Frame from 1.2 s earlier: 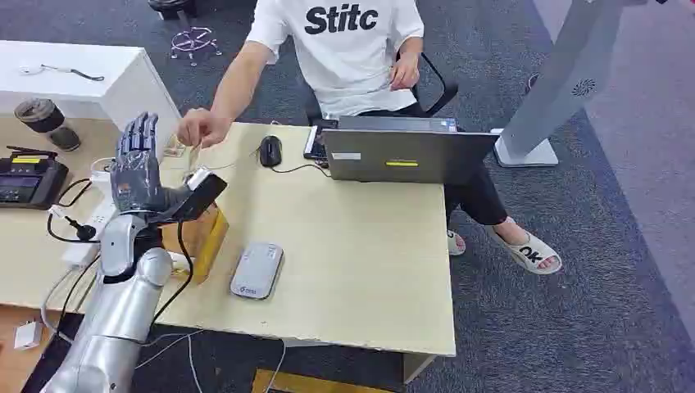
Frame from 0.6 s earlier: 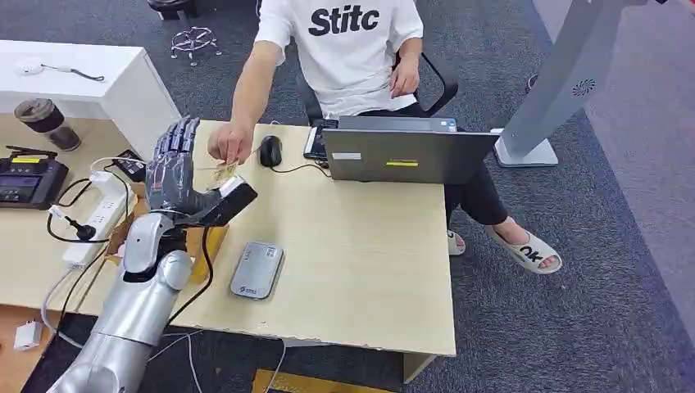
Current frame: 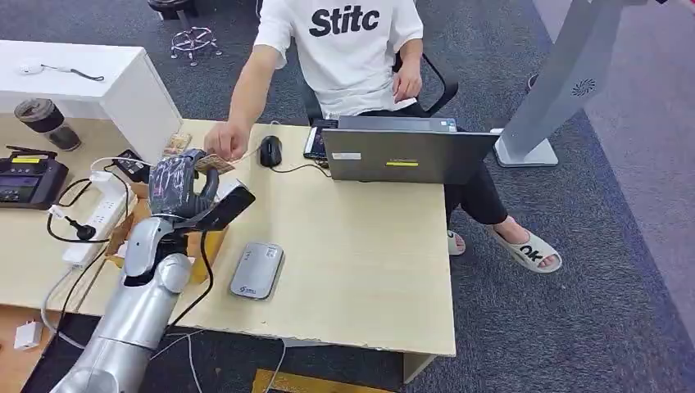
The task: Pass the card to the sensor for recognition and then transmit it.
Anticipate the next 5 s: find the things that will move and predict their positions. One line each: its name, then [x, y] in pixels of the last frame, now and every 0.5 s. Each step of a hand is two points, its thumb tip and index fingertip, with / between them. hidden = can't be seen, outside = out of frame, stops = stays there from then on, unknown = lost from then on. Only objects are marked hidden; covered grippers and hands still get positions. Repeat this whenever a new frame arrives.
gold printed card: [215, 164] [230, 194] [247, 227] [252, 245] [243, 240] [202, 185] [156, 132] [161, 116] [228, 148] stops
robot hand: [214, 170]/[204, 155] [231, 200]/[225, 180] [248, 232]/[245, 213] [253, 249]/[251, 230] [243, 244]/[241, 225] [199, 192]/[196, 172] [138, 148]/[132, 119] [111, 150]/[97, 103] [131, 217]/[106, 145] [123, 266]/[115, 196] [113, 285]/[113, 214]
human hand on the left: [233, 155]/[225, 158] [208, 161]/[202, 164] [211, 163]/[204, 167] [212, 164]/[206, 169] [213, 165]/[207, 169] [207, 156]/[200, 161] [166, 121]/[155, 132] [170, 110]/[159, 121] [253, 121]/[250, 123] [355, 78]/[371, 82] [357, 84]/[361, 93]
human hand on the right: [394, 88]/[395, 100] [406, 106]/[410, 113] [409, 109]/[415, 114] [411, 110]/[417, 114] [409, 106]/[423, 106] [400, 84]/[441, 69] [403, 83]/[436, 71] [416, 75]/[427, 73] [434, 64]/[413, 80] [420, 84]/[400, 94] [413, 98]/[403, 107]

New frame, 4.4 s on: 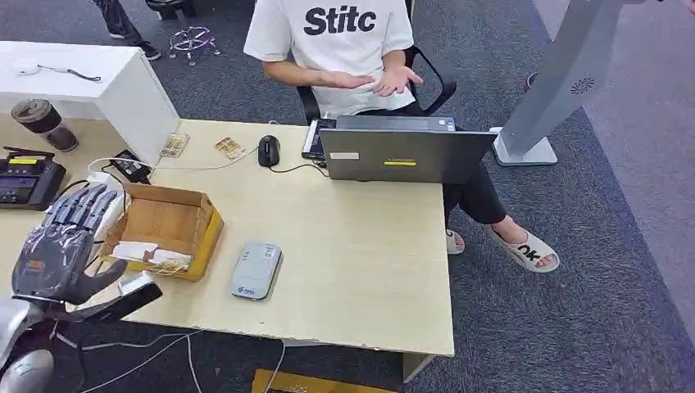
gold printed card: [167, 266] [167, 266] [167, 266] [167, 266] [166, 267] [163, 268] [159, 271] [160, 270] [163, 266] [157, 255] [123, 217]
robot hand: [125, 262]/[115, 192] [115, 281]/[114, 210] [114, 297]/[117, 227] [132, 302]/[129, 237] [148, 300]/[140, 237] [155, 294]/[146, 231] [161, 286]/[152, 224] [165, 282]/[162, 235] [164, 275]/[167, 253] [157, 260]/[156, 243] [123, 226]/[119, 205]
human hand on the left: [355, 77]/[374, 79] [356, 83]/[363, 91] [290, 125]/[278, 135] [187, 184]/[162, 194] [184, 188]/[164, 198] [183, 189]/[162, 198] [181, 192]/[161, 200] [181, 192]/[162, 201] [182, 191]/[161, 199] [173, 188]/[153, 194] [139, 170]/[127, 180]
human hand on the right: [421, 81]/[400, 91] [415, 95]/[402, 105] [411, 104]/[404, 113] stops

